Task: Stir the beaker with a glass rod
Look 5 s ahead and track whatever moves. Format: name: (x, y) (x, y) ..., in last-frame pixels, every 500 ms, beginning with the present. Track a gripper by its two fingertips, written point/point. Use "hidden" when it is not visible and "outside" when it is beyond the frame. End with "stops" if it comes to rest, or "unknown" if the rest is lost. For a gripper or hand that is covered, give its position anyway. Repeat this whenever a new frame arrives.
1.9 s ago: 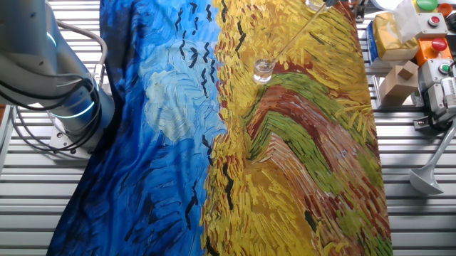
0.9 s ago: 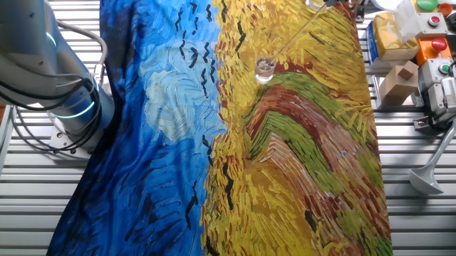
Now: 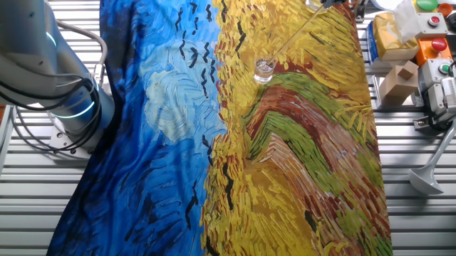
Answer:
gripper: (323, 2)/(325, 3) (326, 1)/(327, 3) (325, 2)/(326, 4) (325, 2)/(326, 4) (325, 3)/(326, 5) (325, 3)/(326, 5) (325, 3)/(326, 5) (323, 1)/(328, 7) (323, 1)/(327, 8) (320, 3)/(325, 9) (316, 16)/(321, 22)

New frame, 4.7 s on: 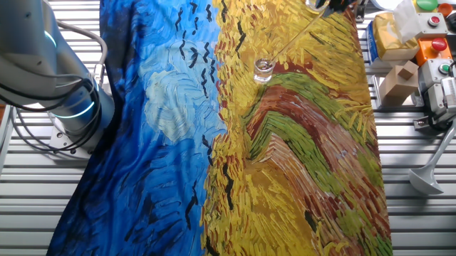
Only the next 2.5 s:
gripper: (318, 8)/(323, 14) (311, 27)/(317, 34) (313, 27)/(319, 33) (315, 31)/(315, 31) (312, 29)/(316, 34) (313, 51)/(313, 52)

